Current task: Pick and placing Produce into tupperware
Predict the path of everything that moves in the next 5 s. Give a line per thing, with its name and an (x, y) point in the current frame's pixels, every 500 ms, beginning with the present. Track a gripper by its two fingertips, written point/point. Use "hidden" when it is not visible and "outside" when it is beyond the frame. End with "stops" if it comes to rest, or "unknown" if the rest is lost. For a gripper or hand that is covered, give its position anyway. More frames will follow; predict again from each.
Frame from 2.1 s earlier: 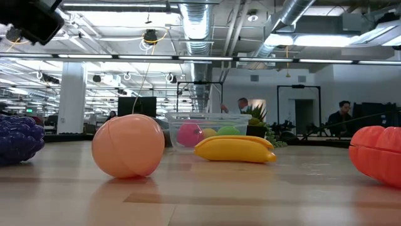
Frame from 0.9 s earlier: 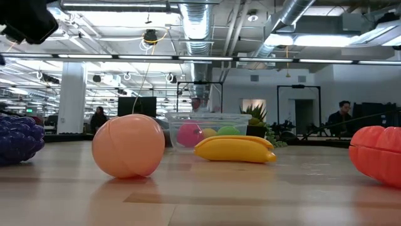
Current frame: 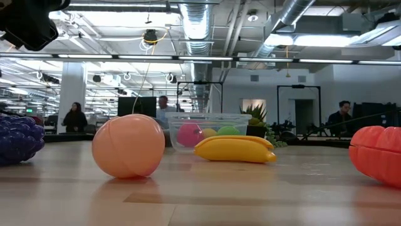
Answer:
purple toy grapes: (14, 140) (14, 140) (14, 140) (14, 140) (14, 140) (17, 140) (19, 140) (17, 140) (14, 139) (29, 116) (71, 77)
robot's left gripper: outside/(44, 41) outside/(33, 62) outside/(26, 93) outside/(46, 101) outside/(46, 119) outside/(57, 134) outside/(52, 144) outside/(44, 146) outside/(37, 147) (14, 134)/(58, 119) (64, 95)/(95, 76)

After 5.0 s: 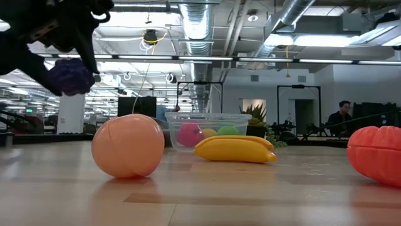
purple toy grapes: (71, 77) (100, 66) (129, 55) (157, 44) (168, 59) (184, 80) (204, 99) (214, 104) (214, 110) (214, 115) (216, 117)
robot's left gripper: (64, 95)/(95, 76) (96, 83)/(120, 63) (135, 62)/(151, 45) (158, 53)/(170, 43) (163, 60)/(172, 55) (186, 87)/(194, 83) (205, 98)/(213, 93) (214, 109)/(223, 105) (213, 111)/(222, 107) (214, 118)/(223, 115) (218, 116)/(227, 111)

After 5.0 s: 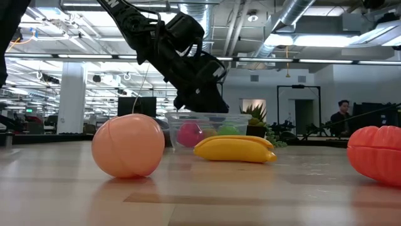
purple toy grapes: (216, 117) (202, 135) stops
robot's left gripper: (218, 116)/(227, 111) (221, 113)/(233, 105) (237, 87)/(242, 67) (202, 75)/(202, 52) (162, 23)/(162, 3) (124, 22)/(124, 3) (113, 38)/(114, 17) (107, 41)/(107, 21) (100, 41)/(100, 23) (94, 47)/(92, 29) (92, 48)/(90, 31)
robot's right gripper: outside outside outside outside/(329, 6) outside/(329, 9) outside/(329, 8) outside/(336, 25) (355, 5)/(338, 36) outside/(371, 61) outside/(397, 85) outside/(391, 95)

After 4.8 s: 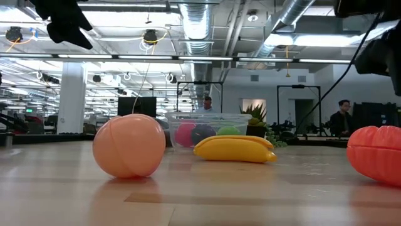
robot's left gripper: (92, 48)/(90, 31) (92, 48)/(90, 31) (90, 50)/(88, 34) (89, 51)/(87, 35) (87, 53)/(85, 38) (85, 54)/(83, 39) stops
robot's right gripper: outside/(399, 94) outside/(391, 90) (394, 55)/(384, 98) (345, 51)/(334, 86) (362, 87)/(343, 108) (394, 116)/(362, 134) outside/(375, 147) outside/(371, 146) (394, 132)/(354, 151) outside/(364, 154) (400, 138)/(357, 152)

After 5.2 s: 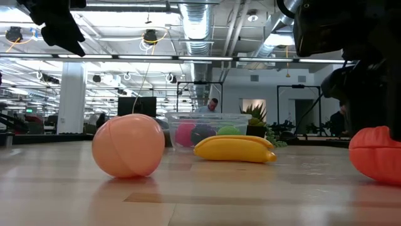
red-orange toy pumpkin: (385, 156) (390, 155) (391, 156) (386, 156) (380, 156) (375, 154) (367, 147) (356, 139) (347, 133) (323, 88) (317, 76)
robot's right gripper: (397, 138)/(356, 151) outside/(352, 148) outside/(369, 170) outside/(366, 173) outside/(365, 173) outside/(367, 173) (382, 169)/(357, 169) (373, 166)/(356, 167) (361, 161)/(349, 164) (327, 112)/(326, 119) (318, 98)/(321, 107)

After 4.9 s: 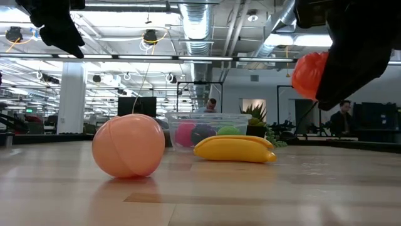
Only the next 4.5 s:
red-orange toy pumpkin: (318, 77) (311, 72) (299, 30) (289, 1) (283, 0) (280, 7) (278, 13) (268, 25) (258, 38) (247, 51)
robot's right gripper: (319, 99)/(321, 108) (311, 92)/(316, 102) (288, 43)/(296, 59) (275, 8)/(284, 26) (268, 6)/(277, 21) (265, 10)/(274, 23) (264, 26)/(274, 34) (259, 34)/(271, 40) (245, 40)/(256, 45) (237, 60)/(247, 65)

